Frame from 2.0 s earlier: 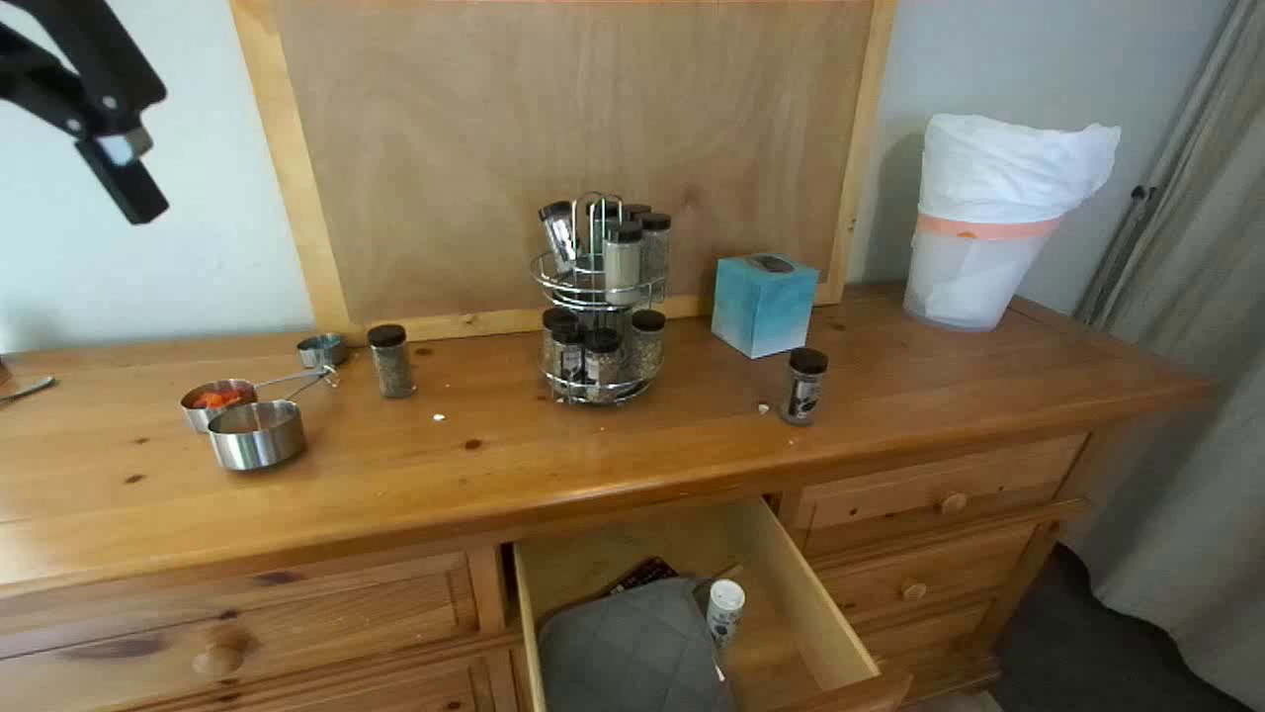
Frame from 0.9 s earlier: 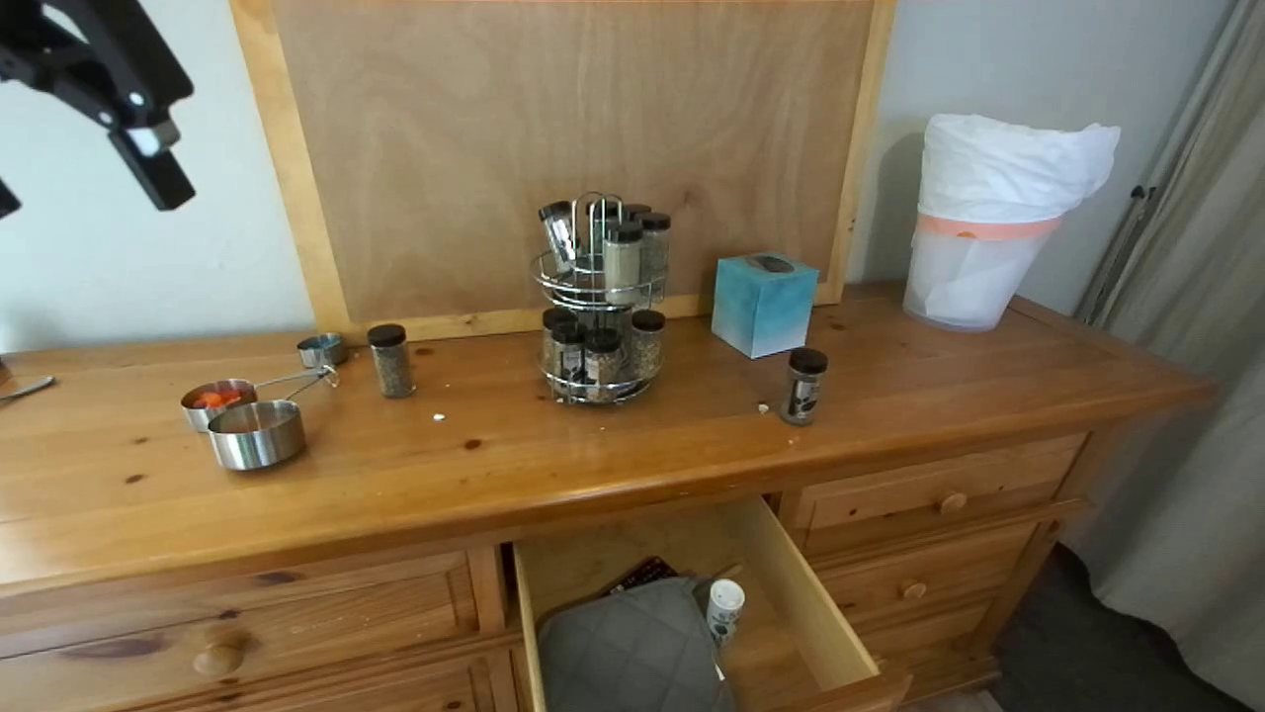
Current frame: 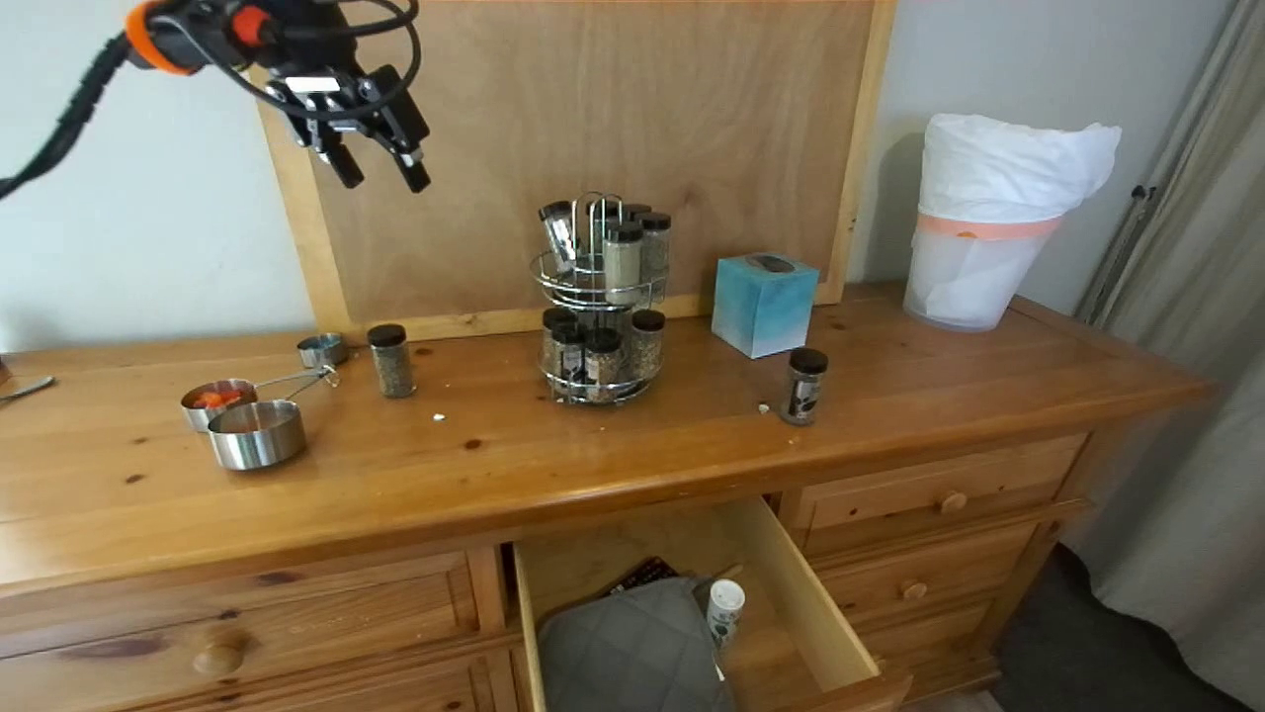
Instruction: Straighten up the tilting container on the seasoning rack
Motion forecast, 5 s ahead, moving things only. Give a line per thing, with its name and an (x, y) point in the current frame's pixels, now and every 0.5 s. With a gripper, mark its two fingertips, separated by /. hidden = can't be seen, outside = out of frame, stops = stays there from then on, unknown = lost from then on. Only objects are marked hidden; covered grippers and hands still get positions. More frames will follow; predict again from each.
gripper: (422, 190)/(363, 187) (493, 179)/(452, 182) (529, 190)/(496, 194) (528, 190)/(495, 195) (536, 201)/(503, 206) (562, 211)/(529, 216) (572, 198)/(539, 212) (579, 191)/(545, 212) (585, 187)/(554, 212) stops

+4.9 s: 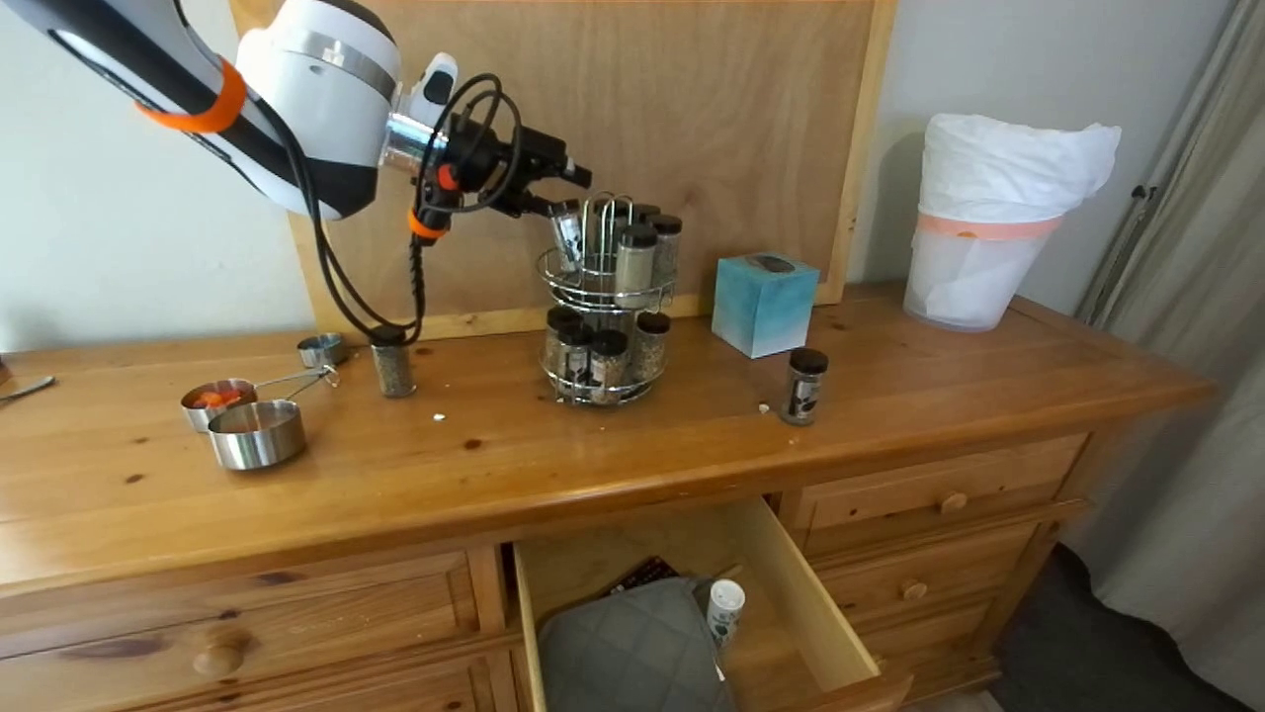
spice jar with black lid: (569, 233) (577, 231) (575, 231) (569, 235) (577, 231) (566, 235) (551, 243) (538, 251) stops
gripper: (590, 181)/(561, 211) (599, 175)/(571, 205) (598, 176)/(569, 205) (586, 184)/(559, 211) (591, 171)/(567, 203) (578, 178)/(554, 210) (563, 188)/(539, 222) (554, 216)/(527, 247) (550, 231)/(522, 257) (545, 225)/(516, 250) (543, 223)/(512, 245)

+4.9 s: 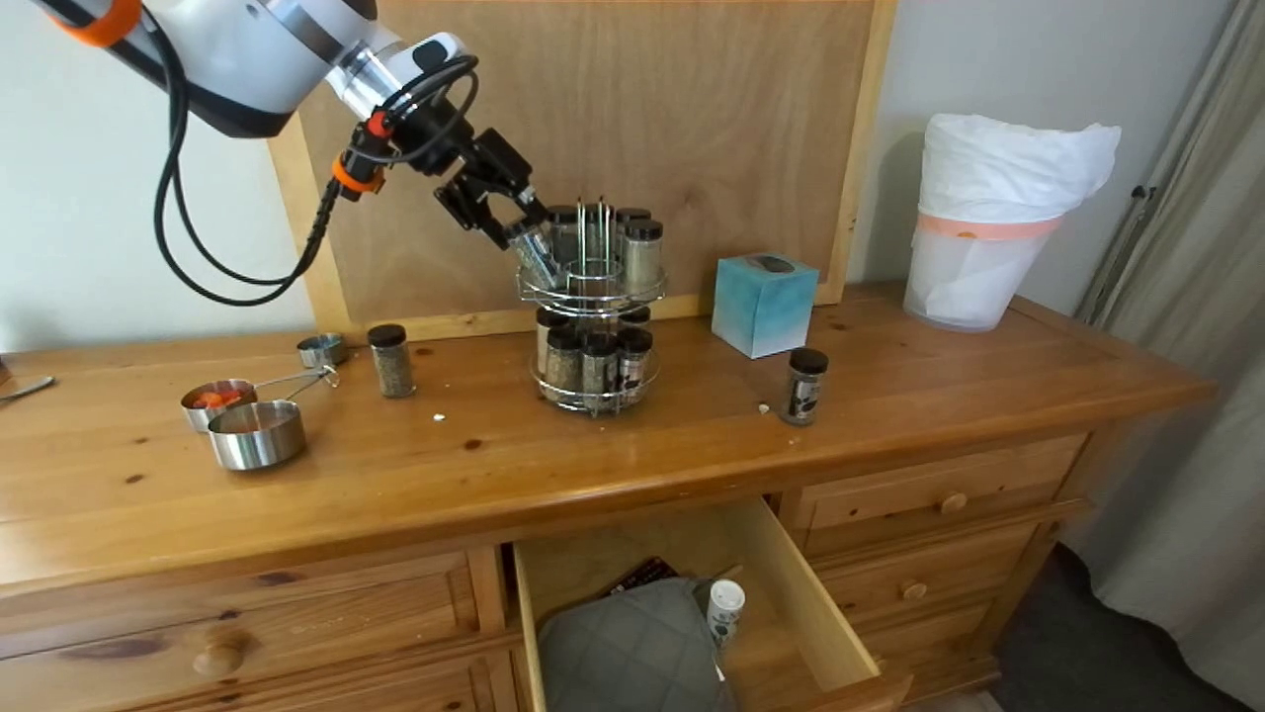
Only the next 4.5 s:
gripper: (543, 221)/(512, 245) (540, 234)/(518, 247) (535, 230)/(518, 238) (534, 223)/(516, 231) (539, 224)/(522, 228) (543, 230)/(524, 229) (547, 236)/(526, 232) (552, 214)/(515, 209) (520, 187)/(475, 190) (444, 177)/(384, 184)

